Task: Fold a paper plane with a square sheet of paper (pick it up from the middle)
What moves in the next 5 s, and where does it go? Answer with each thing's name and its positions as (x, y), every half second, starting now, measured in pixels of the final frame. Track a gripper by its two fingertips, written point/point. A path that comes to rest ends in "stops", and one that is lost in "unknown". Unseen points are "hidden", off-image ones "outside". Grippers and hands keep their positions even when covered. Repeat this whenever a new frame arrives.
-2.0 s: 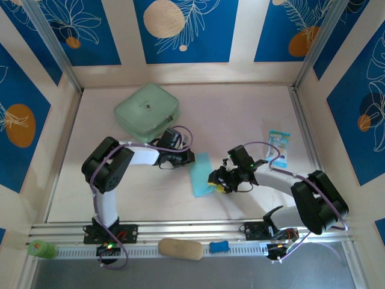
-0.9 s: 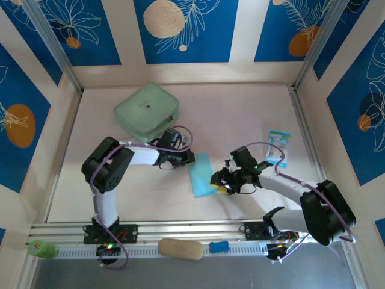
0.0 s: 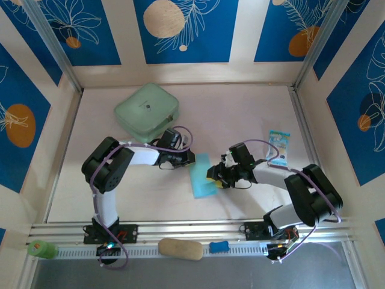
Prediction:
robot's left gripper: (195, 161)/(195, 161) (195, 162)/(196, 162) (193, 156)/(198, 154) (189, 158)/(194, 157) (203, 171)/(210, 175) (212, 184)/(219, 195) (208, 181)/(214, 191) (210, 186)/(210, 186) (209, 180)/(209, 180) (211, 179)/(211, 179) (207, 181)/(210, 182)
robot's right gripper: (207, 178)/(213, 182) (207, 177)/(211, 180) (210, 177)/(210, 177) (209, 170)/(211, 172) (210, 170)/(211, 170) (211, 171)/(211, 171) (211, 171)/(211, 171) (212, 168)/(213, 169) (223, 168)/(226, 171) (216, 181)/(217, 182) (212, 180)/(212, 180)

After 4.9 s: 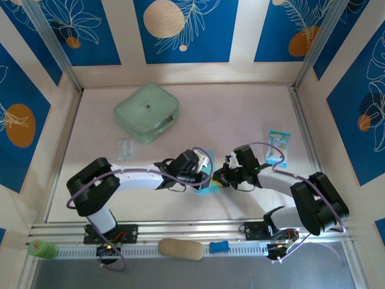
robot's left gripper: (207, 180)/(210, 181) (207, 181)/(209, 182) (208, 181)/(210, 182) (208, 181)/(210, 181) (204, 180)/(204, 180) (205, 180)/(205, 180) (202, 178)/(203, 179) (200, 176)/(201, 176) (200, 178)/(201, 178) (201, 179)/(202, 179) (199, 177)/(200, 177)

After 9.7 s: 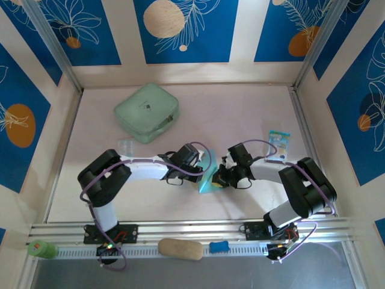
robot's right gripper: (213, 183)/(213, 183) (213, 183)/(213, 183) (213, 183)/(213, 183) (212, 172)/(212, 173) (207, 172)/(207, 172) (208, 175)/(208, 175) (210, 171)/(210, 172) (214, 171)/(214, 171) (217, 170)/(217, 170) (217, 166)/(217, 166) (211, 176)/(211, 176)

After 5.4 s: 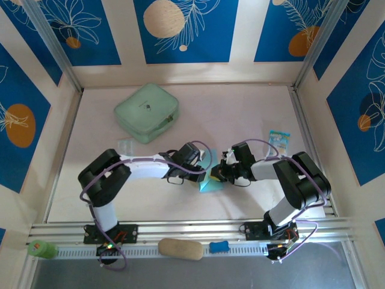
robot's left gripper: (198, 175)/(203, 177) (206, 175)/(207, 175) (210, 186)/(210, 186) (209, 187)/(209, 187) (206, 189)/(207, 189) (200, 194)/(200, 194) (207, 182)/(208, 182) (205, 185)/(205, 185) stops
robot's right gripper: (210, 175)/(210, 175) (210, 175)/(210, 175) (210, 175)/(210, 175) (211, 175)/(211, 175) (210, 175)/(210, 175) (210, 175)/(210, 175) (210, 175)/(210, 175) (212, 174)/(212, 174) (207, 178)/(207, 178) (214, 171)/(214, 171) (221, 163)/(221, 163)

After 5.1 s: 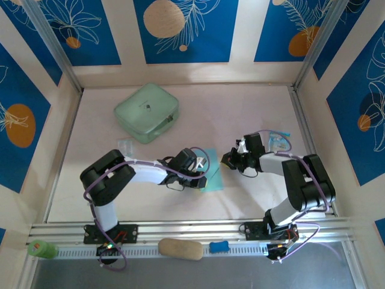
robot's left gripper: (205, 185)/(205, 185) (205, 185)/(205, 185) (208, 179)/(208, 179) (211, 180)/(211, 180) (206, 182)/(208, 183) (203, 185)/(204, 186) (207, 181)/(208, 181) (204, 186)/(205, 186) (200, 189)/(201, 189) (198, 193)/(199, 193) (200, 184)/(201, 184)
robot's right gripper: (222, 162)/(222, 162) (215, 170)/(215, 170) stops

